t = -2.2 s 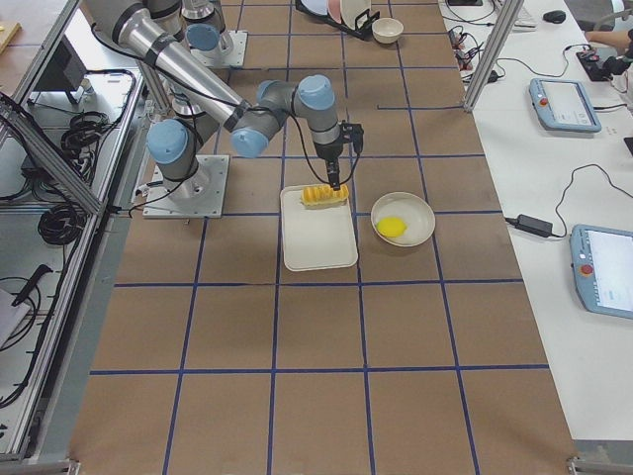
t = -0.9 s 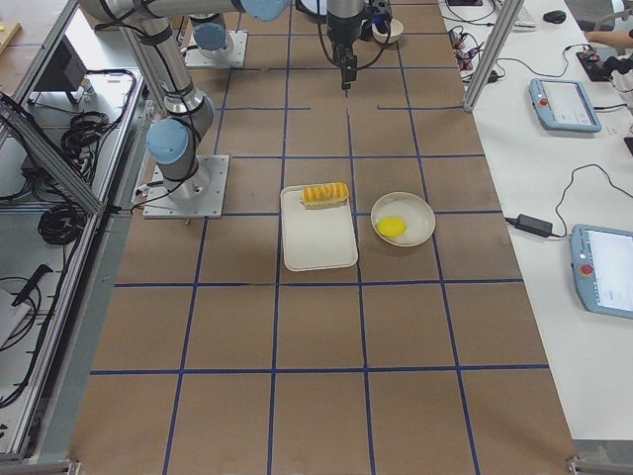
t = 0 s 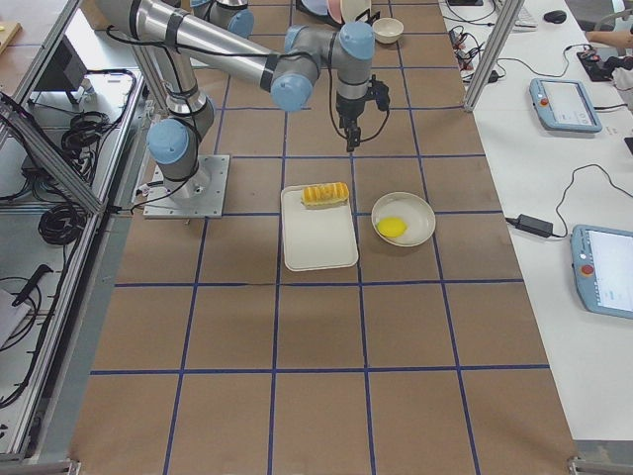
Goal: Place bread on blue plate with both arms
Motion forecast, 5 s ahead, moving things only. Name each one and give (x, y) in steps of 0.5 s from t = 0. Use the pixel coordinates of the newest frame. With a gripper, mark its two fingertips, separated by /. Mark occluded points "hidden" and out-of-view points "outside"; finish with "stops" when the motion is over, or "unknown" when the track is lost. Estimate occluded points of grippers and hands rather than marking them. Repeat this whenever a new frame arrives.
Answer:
yellow ridged bread: (324, 194) (324, 194) (324, 194) (324, 194) (324, 194) (324, 194) (324, 195) (323, 195) (330, 192) (339, 188) (354, 160)
blue plate: (315, 2) (315, 2) (315, 2) hidden hidden hidden hidden hidden hidden (306, 20) (331, 80)
right gripper: (350, 152)/(350, 147) (337, 172)/(337, 166) (325, 192)/(325, 185) (327, 195)/(327, 188) (330, 199)/(330, 190) (329, 200)/(329, 191) (326, 200)/(326, 192) (324, 201)/(324, 193) (330, 198)/(330, 190) (338, 193)/(338, 185) (354, 164)/(354, 157)
left gripper: outside outside outside outside outside outside outside outside outside (314, 7)/(313, 4) (331, 62)/(331, 58)

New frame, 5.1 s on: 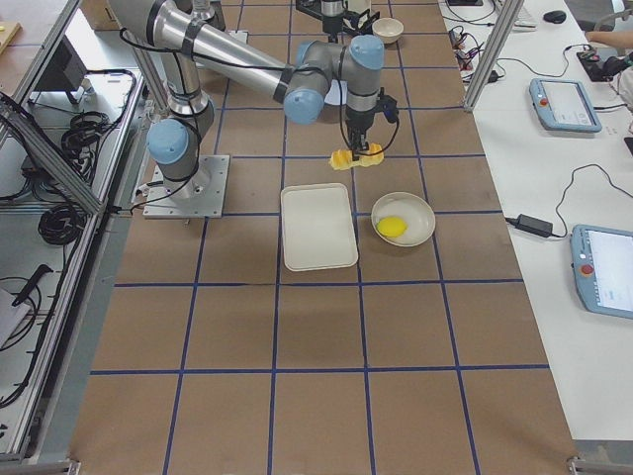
yellow ridged bread: (356, 157) (346, 136) (336, 115) (328, 97) (334, 101) (338, 107) (338, 115) stops
blue plate: (333, 87) (336, 96) (339, 104) (342, 112) stops
right gripper: (356, 161)/(356, 154) (346, 140)/(346, 133) (336, 118)/(337, 113) (328, 99)/(329, 94) (334, 104)/(335, 98) (337, 108)/(339, 102) (337, 113)/(340, 106) (362, 104)/(365, 98) (389, 95)/(391, 89) (384, 88)/(385, 83) (362, 83)/(363, 78)

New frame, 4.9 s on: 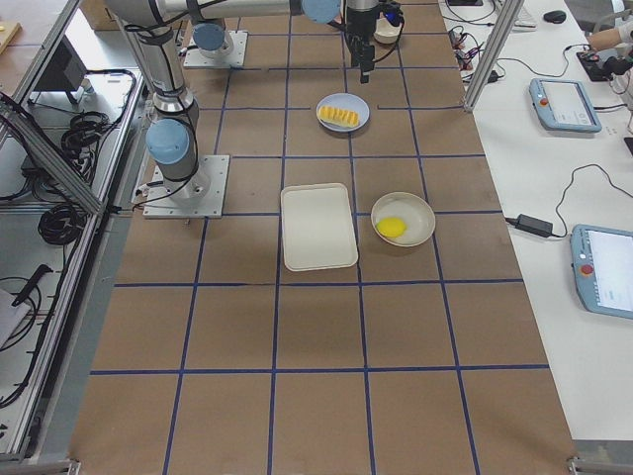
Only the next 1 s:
right gripper: (364, 84)/(365, 79) (350, 80)/(351, 75) (337, 76)/(338, 71)

